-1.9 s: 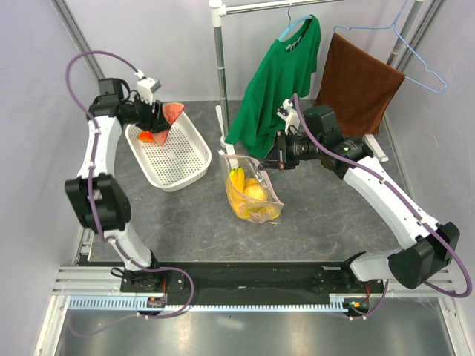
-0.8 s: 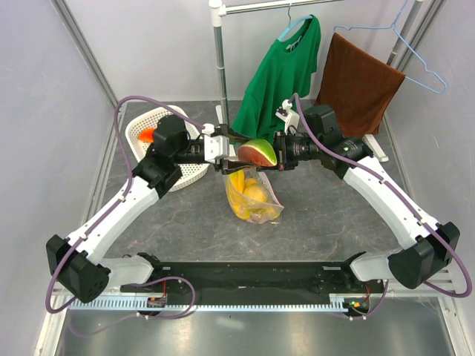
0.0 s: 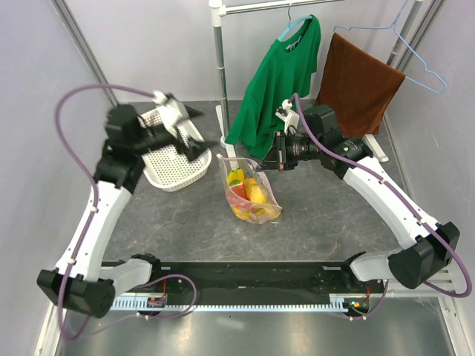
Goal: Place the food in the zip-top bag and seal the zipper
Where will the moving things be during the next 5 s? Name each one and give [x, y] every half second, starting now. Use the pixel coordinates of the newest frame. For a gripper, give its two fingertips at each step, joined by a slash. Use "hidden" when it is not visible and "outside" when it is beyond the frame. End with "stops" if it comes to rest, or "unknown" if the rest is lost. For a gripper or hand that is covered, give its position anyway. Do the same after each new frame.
red-orange toy mango: hidden [151, 136] [151, 136] hidden [166, 107] [212, 127] [246, 145] [256, 159] [258, 189] [258, 202] [256, 205]
robot's left gripper: [205, 115]/[218, 141] [158, 113]/[172, 128] [150, 127]/[157, 144] [148, 132]/[153, 146] [154, 122]/[160, 134] [211, 121]/[217, 140] [248, 156]/[256, 164] [256, 166]/[265, 175] [252, 164]/[265, 185] [201, 125]/[210, 148] [212, 152]/[212, 177]

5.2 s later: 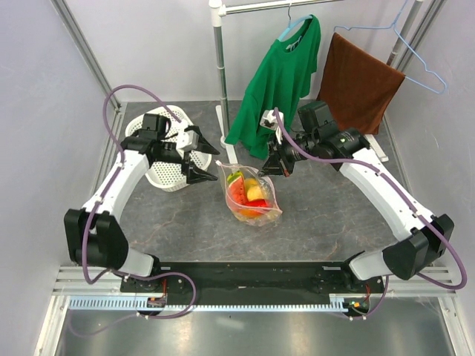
clear zip-top bag: [249, 194] [253, 197] [245, 199] [249, 203] [249, 204] [248, 204] [245, 203] [239, 200] [231, 197] [224, 195] [223, 193]
toy watermelon slice: [237, 191] [238, 192] [234, 202] [236, 203] [239, 205] [240, 205] [239, 203] [236, 202] [232, 199] stops
red-orange toy mango: [255, 208] [257, 208] [257, 208] [258, 214] [260, 214] [260, 213] [257, 212] [253, 212] [247, 210] [245, 207] [244, 206]
yellow toy bananas: [237, 192] [238, 194] [222, 212] [225, 208] [226, 210] [226, 210] [223, 207] [220, 203] [213, 200] [212, 197] [213, 194]
round yellow-orange toy fruit: [255, 194] [257, 194] [241, 202] [244, 199] [246, 202] [242, 202] [216, 201] [209, 199] [201, 199] [197, 196] [197, 193]
robot's left gripper: [220, 155]/[218, 178] [225, 171]/[225, 173] [225, 180]/[225, 180] [230, 183]/[230, 183] [230, 184]/[230, 184] [230, 184]/[230, 184] [228, 182]/[228, 182] [225, 178]/[225, 178] [219, 175]/[219, 175] [212, 165]/[212, 165] [211, 161]/[211, 161]
robot's right gripper: [259, 173]/[259, 173] [260, 174]/[260, 174] [255, 169]/[261, 150] [238, 183]/[238, 158] [227, 183]/[228, 167] [225, 178]/[226, 172] [227, 176]/[227, 176] [235, 176]/[235, 176] [243, 176]/[243, 176] [269, 189]/[269, 189] [285, 201]/[285, 201]

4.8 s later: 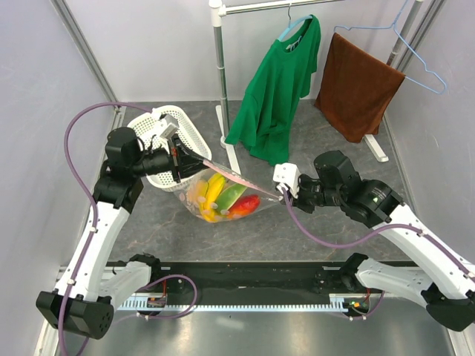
clear zip-top bag: [223, 194] [225, 192] [229, 196] [232, 197] [236, 197] [240, 198] [268, 196] [276, 192] [277, 187] [277, 182] [281, 182]
toy watermelon slice: [230, 197] [232, 196] [238, 202] [244, 202] [249, 201] [255, 201] [275, 204] [280, 200] [280, 193] [279, 186] [282, 185]
red-orange toy mango: [243, 206] [244, 205] [248, 209] [253, 208] [258, 207] [263, 206] [289, 211] [289, 209] [281, 204] [273, 200] [274, 200]
yellow toy bananas: [212, 195] [214, 192] [219, 195] [224, 196] [229, 197] [234, 198] [259, 197] [271, 193] [278, 186] [284, 180] [290, 180]
round yellow-orange toy fruit: [197, 194] [199, 191] [201, 191] [204, 193] [206, 195] [209, 197] [241, 197] [258, 196] [269, 196] [280, 195] [288, 197]
robot's left gripper: [212, 162]/[212, 162] [213, 162]/[213, 162] [227, 172]/[227, 172] [243, 173]/[243, 173] [250, 175]/[250, 175] [250, 174]/[250, 174] [253, 162]/[254, 169] [235, 148]/[239, 154] [258, 156]/[262, 165] [284, 169]/[289, 179] [283, 163]/[288, 170]
robot's right gripper: [282, 199]/[282, 199] [288, 210]/[289, 203] [270, 201]/[275, 180] [262, 200]/[265, 186] [263, 196]/[269, 183] [268, 186]/[269, 183] [277, 186]/[277, 186] [281, 177]/[281, 177] [280, 158]/[280, 158] [282, 158]/[282, 158] [284, 159]/[284, 159]

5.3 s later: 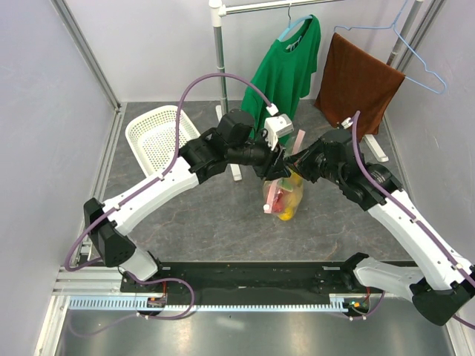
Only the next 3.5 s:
clear zip-top bag: [284, 183] [286, 185] [284, 174] [283, 164] [278, 173] [275, 196] [272, 204] [272, 204]
toy watermelon slice: [284, 185] [286, 188] [284, 170] [281, 152] [274, 171] [268, 198] [264, 205] [264, 205]
red-orange toy mango: [277, 202] [278, 204] [271, 187] [263, 169] [257, 179] [253, 202] [250, 207] [250, 207]
yellow toy bananas: [293, 182] [295, 183] [294, 176] [293, 168] [288, 169] [283, 187] [281, 195] [281, 195]
round yellow-orange toy fruit: [291, 198] [292, 199] [288, 192] [284, 185] [286, 168] [292, 173] [295, 178] [295, 178]
robot's left gripper: [287, 168]/[291, 175] [290, 173]/[290, 173] [286, 162]/[286, 162] [293, 134]/[293, 134] [292, 164]/[292, 164] [271, 224]/[270, 234] [236, 138]/[245, 162] [172, 159]/[195, 175]
robot's right gripper: [285, 161]/[285, 161] [288, 163]/[288, 163] [294, 147]/[317, 153] [302, 112]/[330, 111] [312, 101]/[338, 106] [295, 153]/[320, 145] [297, 176]/[319, 162] [301, 186]/[324, 173]

